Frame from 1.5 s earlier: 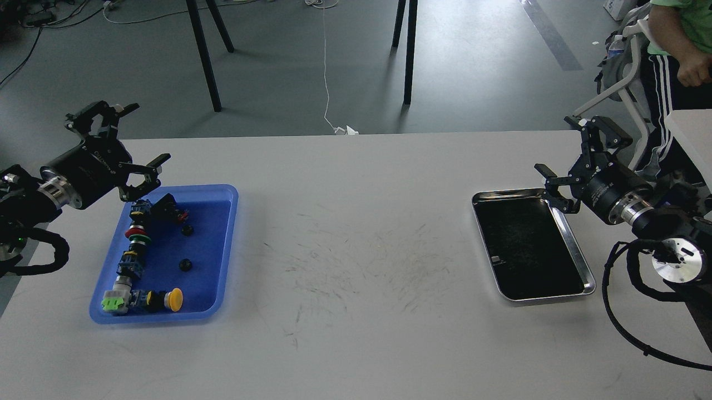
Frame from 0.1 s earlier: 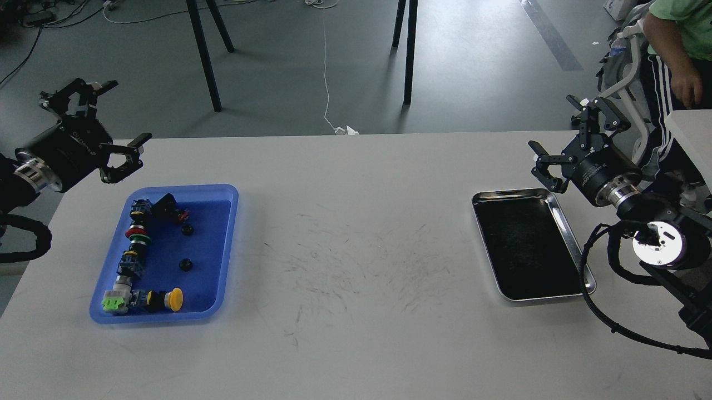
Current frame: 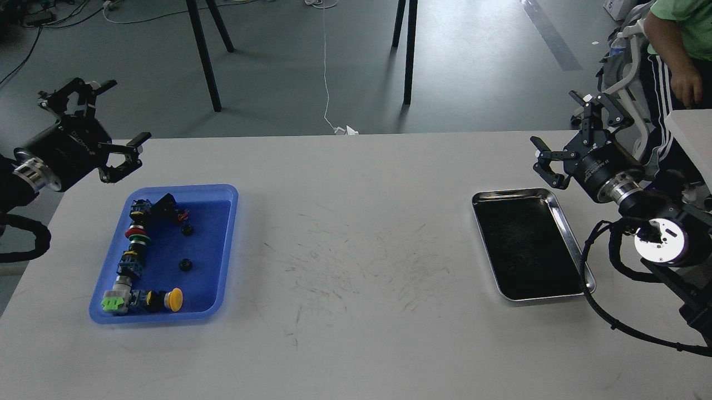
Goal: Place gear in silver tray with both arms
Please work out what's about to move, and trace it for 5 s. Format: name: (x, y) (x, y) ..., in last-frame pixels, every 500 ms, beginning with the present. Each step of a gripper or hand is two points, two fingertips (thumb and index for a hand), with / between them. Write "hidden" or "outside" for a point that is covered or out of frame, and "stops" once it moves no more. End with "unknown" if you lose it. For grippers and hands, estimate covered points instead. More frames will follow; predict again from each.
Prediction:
person's hand: (700, 98)/(690, 107) (694, 93)/(683, 103) (687, 88)/(676, 98) (677, 66)/(662, 74) (675, 66)/(661, 74) (674, 58)/(660, 66) (674, 54)/(660, 62) (673, 52)/(660, 59) (674, 50)/(661, 57) (676, 49)/(663, 56) (681, 60)/(669, 69)
robot's left gripper: (112, 85)/(145, 132) (111, 84)/(145, 131) (111, 85)/(145, 132) (112, 85)/(145, 132) (112, 85)/(145, 132) (101, 85)/(134, 133) (126, 128)/(146, 177) (82, 70)/(116, 120) (87, 55)/(111, 107) outside/(47, 23) (28, 25)/(80, 73)
robot's right gripper: (575, 93)/(538, 134) (577, 82)/(539, 124) (575, 78)/(537, 121) (575, 78)/(537, 120) (575, 78)/(537, 120) (575, 79)/(537, 121) (576, 79)/(538, 122) (576, 83)/(538, 125) (583, 80)/(545, 123) (584, 86)/(546, 128) (586, 88)/(548, 130)

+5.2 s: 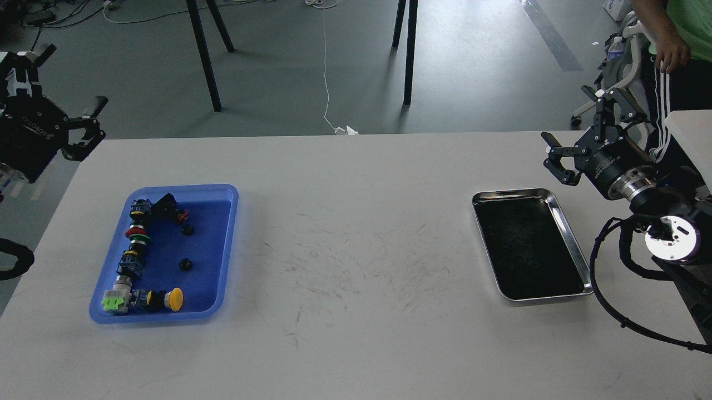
person's hand: (683, 63)/(671, 72) (684, 70)/(673, 76) (683, 77)/(673, 81) (680, 82)/(670, 83) stops
robot's left gripper: (49, 49)/(99, 96) (49, 66)/(91, 112) (21, 65)/(72, 111) (101, 115)/(113, 164) (61, 146)/(62, 197) (76, 136)/(72, 180) (151, 180)/(132, 203) (189, 190)/(167, 207) (218, 199)/(190, 212) (221, 202)/(189, 210) (210, 219)/(175, 218)
robot's right gripper: (586, 89)/(548, 131) (585, 90)/(547, 132) (585, 90)/(547, 132) (591, 89)/(553, 131) (592, 88)/(554, 130) (589, 90)/(551, 132) (591, 89)/(553, 131) (599, 86)/(560, 129) stops

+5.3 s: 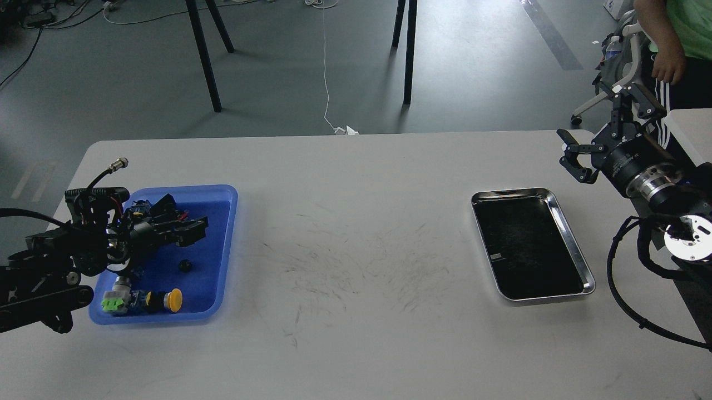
robot's left gripper: (206, 219)/(171, 218) (206, 220)/(171, 219) (205, 224)/(170, 223) (213, 225)/(181, 224) (208, 226)/(177, 224) (209, 230)/(182, 228) (202, 229)/(186, 227) (189, 226)/(183, 225) (178, 208)/(173, 207) (272, 151)/(267, 151) (380, 207)/(377, 206)
robot's right gripper: (603, 85)/(564, 128) (603, 85)/(564, 128) (602, 86)/(563, 129) (602, 86)/(563, 129) (602, 86)/(563, 130) (601, 87)/(562, 130) (600, 87)/(562, 131) (601, 88)/(562, 131) (600, 88)/(562, 131) (605, 84)/(566, 128) (621, 75)/(582, 120)

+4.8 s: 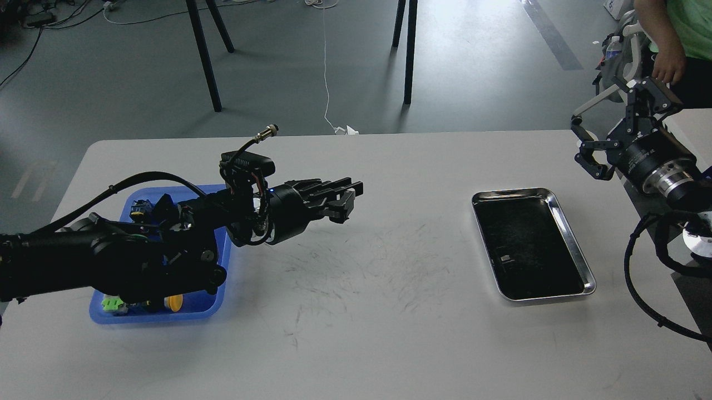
person's hand: (675, 83)/(667, 83) (675, 83)/(667, 84) (675, 83)/(666, 84) (675, 83)/(666, 84) (674, 83)/(665, 84) (674, 83)/(665, 84) (674, 82)/(665, 84) (673, 83)/(664, 83) (674, 81)/(664, 83) (686, 75)/(675, 79) (687, 46)/(677, 60)
robot's left gripper: (360, 186)/(356, 185) (415, 241)/(412, 239) (452, 262)/(447, 259) (448, 263)/(441, 258) (429, 251)/(417, 245) (436, 251)/(415, 240) (361, 146)/(331, 143) (192, 26)/(168, 50) (121, 38)/(116, 78) (107, 45)/(121, 91) (105, 29)/(128, 77)
robot's right gripper: (618, 79)/(579, 124) (614, 75)/(577, 121) (614, 75)/(577, 121) (613, 78)/(577, 123) (614, 77)/(578, 123) (614, 77)/(578, 123) (623, 83)/(593, 131) (596, 93)/(596, 140) (534, 103)/(556, 137) (461, 138)/(496, 150) (406, 196)/(440, 178)

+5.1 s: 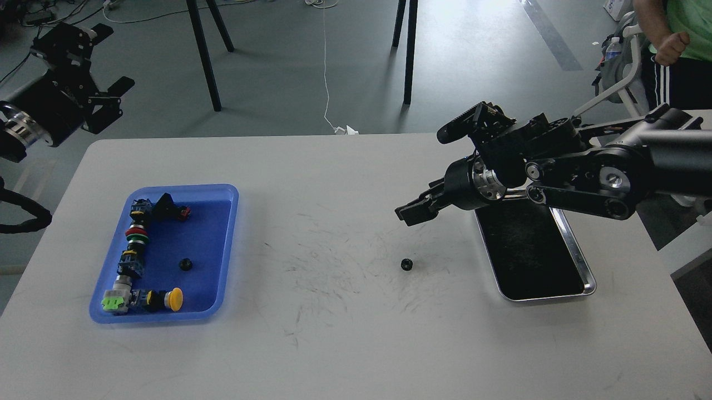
small black gear: (406, 264) (406, 264) (406, 264) (406, 264) (406, 264) (406, 264) (406, 264) (406, 264) (419, 246) (435, 221) (499, 209)
person's hand: (686, 40)/(676, 57) (681, 36)/(671, 50) outside outside outside (682, 69)/(670, 79) (678, 76)/(665, 85) (675, 78)/(663, 87) (677, 77)/(665, 85) stops
robot's left gripper: (104, 29)/(127, 78) (104, 31)/(127, 79) (101, 36)/(124, 83) (101, 42)/(123, 89) (102, 50)/(123, 96) (102, 49)/(123, 96) (101, 49)/(123, 95) (101, 49)/(123, 95) (102, 55)/(123, 101) (103, 61)/(123, 106) (106, 74)/(125, 118)
robot's right gripper: (402, 210)/(434, 188) (392, 258)/(415, 227) (389, 272)/(407, 246) (394, 275)/(410, 247) (404, 284)/(418, 256) (404, 279)/(415, 257) (401, 277)/(411, 257) (401, 275)/(409, 260) (406, 272)/(410, 264) (420, 241)/(422, 236) (522, 197)/(526, 193)

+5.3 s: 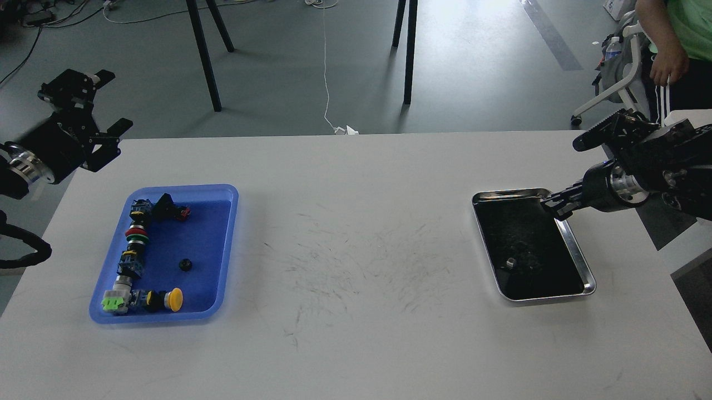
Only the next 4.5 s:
small black gear: (548, 203) (544, 206) (536, 211) (530, 219) stops
robot's left gripper: (106, 75)/(126, 119) (94, 71)/(115, 116) (90, 67)/(112, 113) (40, 44)/(78, 93) outside/(19, 74) (26, 58)/(63, 105) (39, 87)/(58, 135) (33, 71)/(42, 118) (101, 103)/(82, 134) (154, 175)/(120, 186)
robot's right gripper: (548, 206)/(553, 202) (537, 208)/(542, 204) (530, 215)/(547, 202) (498, 187)/(524, 171) (473, 117)/(504, 113) (485, 64)/(512, 80) (532, 41)/(541, 77) (539, 65)/(546, 101) (543, 60)/(548, 97) (542, 56)/(546, 93)

